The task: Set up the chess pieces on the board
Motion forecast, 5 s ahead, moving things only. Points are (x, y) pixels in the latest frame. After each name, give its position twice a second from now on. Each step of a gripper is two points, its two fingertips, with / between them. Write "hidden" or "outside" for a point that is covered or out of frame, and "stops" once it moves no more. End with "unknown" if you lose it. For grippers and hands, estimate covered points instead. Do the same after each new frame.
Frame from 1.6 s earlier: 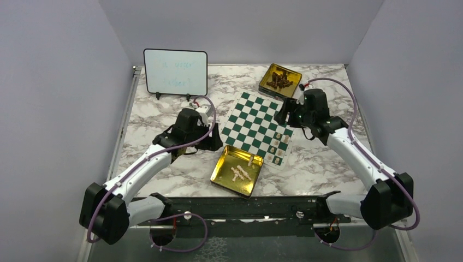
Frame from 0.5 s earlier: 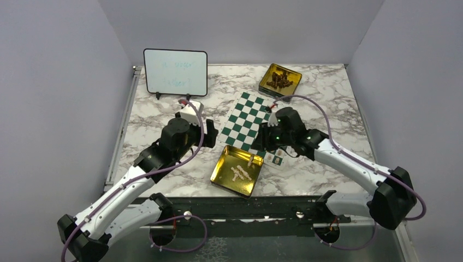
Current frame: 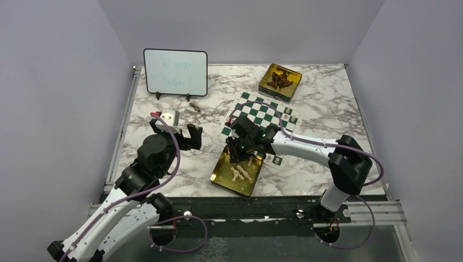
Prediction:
light wooden chess piece: (235, 176) (235, 176) (235, 176) (235, 176) hidden (236, 149) (231, 141) (232, 140) (233, 141) (232, 150) (230, 152)
robot's left gripper: (178, 123)/(201, 127) (171, 123)/(195, 125) (170, 123)/(195, 125) (171, 123)/(195, 125) (181, 126)/(204, 128) (211, 135)/(226, 142) (228, 138)/(237, 145) (232, 138)/(235, 141) (232, 141)/(234, 142) (232, 145)/(234, 146) (230, 145)/(232, 146)
robot's right gripper: (231, 162)/(236, 159) (228, 169)/(232, 166) (230, 170)/(233, 168) (232, 168)/(234, 167) (234, 151)/(235, 150) (233, 138)/(235, 138) (231, 133)/(233, 132) (229, 132)/(231, 132) (234, 130)/(236, 129) (250, 129)/(252, 128) (284, 121)/(286, 121)

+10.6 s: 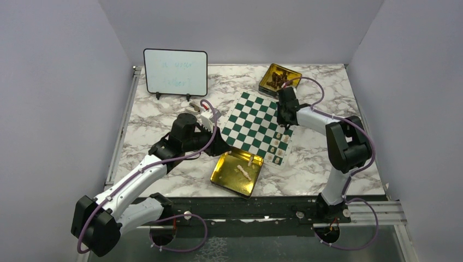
light wooden chess piece: (229, 152) (238, 146) (242, 145) (247, 148) (255, 146) (254, 143) (249, 145) (240, 158) (234, 166) stops
light wooden chess pawn: hidden (268, 120) (255, 137) (252, 135) (251, 132) (251, 132) (253, 134) (256, 137) (257, 138) (256, 138) hidden
robot's left gripper: (229, 146)/(231, 147) (238, 141)/(240, 142) (241, 140)/(243, 140) (247, 143)/(249, 143) (256, 143)/(258, 143) (254, 138)/(256, 138) (252, 137)/(253, 137) (242, 151)/(244, 151) (235, 161)/(239, 161) (239, 148)/(247, 148) (250, 138)/(257, 138)
robot's right gripper: (281, 120)/(283, 120) (267, 116)/(268, 116) (253, 132)/(254, 132) (251, 129)/(252, 129) (248, 127)/(249, 127) (251, 124)/(252, 124) (252, 126)/(253, 127) (256, 131)/(257, 131) (256, 132)/(257, 132) (254, 132)/(255, 133) (250, 130)/(251, 130)

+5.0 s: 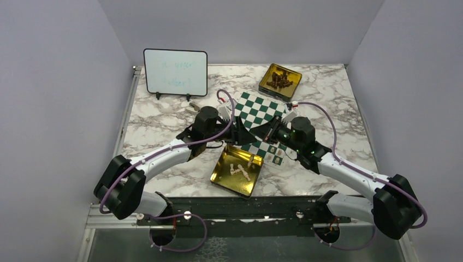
light wooden chess piece: (233, 169) (233, 169) (233, 169) (233, 169) (233, 169) (233, 169) (235, 165) (239, 158) (242, 153) hidden hidden
robot's left gripper: (250, 138)/(256, 139) (249, 139)/(253, 140) (235, 146)/(240, 148) (234, 159)/(239, 160) (231, 165)/(236, 166) (230, 168)/(235, 169) (232, 167)/(234, 168) (238, 156)/(240, 157) (241, 155)/(243, 157) stops
robot's right gripper: (250, 130)/(251, 130) (252, 131)/(253, 132) (257, 141)/(258, 141) (258, 141)/(260, 141) (260, 142)/(262, 142) (261, 143)/(263, 142) (261, 145)/(263, 144) (251, 154)/(254, 154) (244, 157)/(247, 155) (242, 154)/(245, 153) (241, 156)/(242, 155)

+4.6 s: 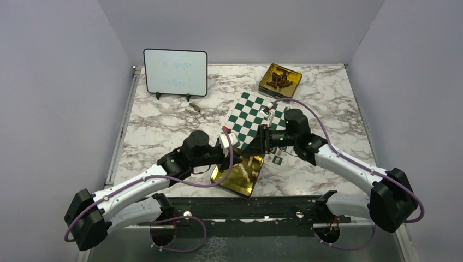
light wooden chess piece: hidden hidden hidden (254, 132) hidden (296, 114) stops
robot's left gripper: (242, 157)/(243, 159) (242, 157)/(243, 159) (238, 151)/(244, 164) (233, 145)/(245, 162) (216, 135)/(231, 144) (210, 139)/(225, 150) stops
robot's right gripper: (242, 153)/(244, 152) (241, 156)/(242, 156) (243, 150)/(245, 150) (265, 117)/(268, 117) (293, 107)/(295, 107) (299, 110)/(301, 111) (300, 109)/(302, 109) (298, 111)/(300, 111) stops

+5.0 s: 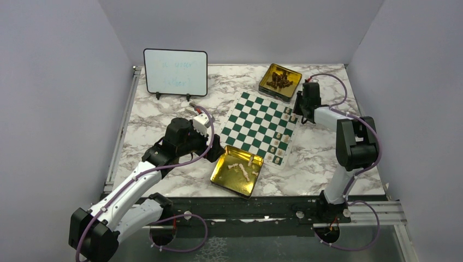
robot's left gripper: (209, 139)/(225, 150) (212, 142)/(225, 152) (226, 151)/(234, 158) (230, 160)/(236, 166) (230, 165)/(235, 169) (232, 168)/(234, 169) (233, 160)/(234, 162) (239, 148)/(240, 149) (242, 151)/(243, 152) (242, 151)/(244, 152) (237, 146)/(247, 158)
robot's right gripper: (295, 109)/(300, 110) (296, 99)/(303, 101) (288, 115)/(295, 117) (288, 120)/(294, 122) (289, 121)/(295, 122) (290, 120)/(296, 122) (285, 121)/(290, 123) (263, 134)/(267, 135) (247, 143)/(250, 144) (243, 148)/(244, 148) (243, 146)/(244, 146)

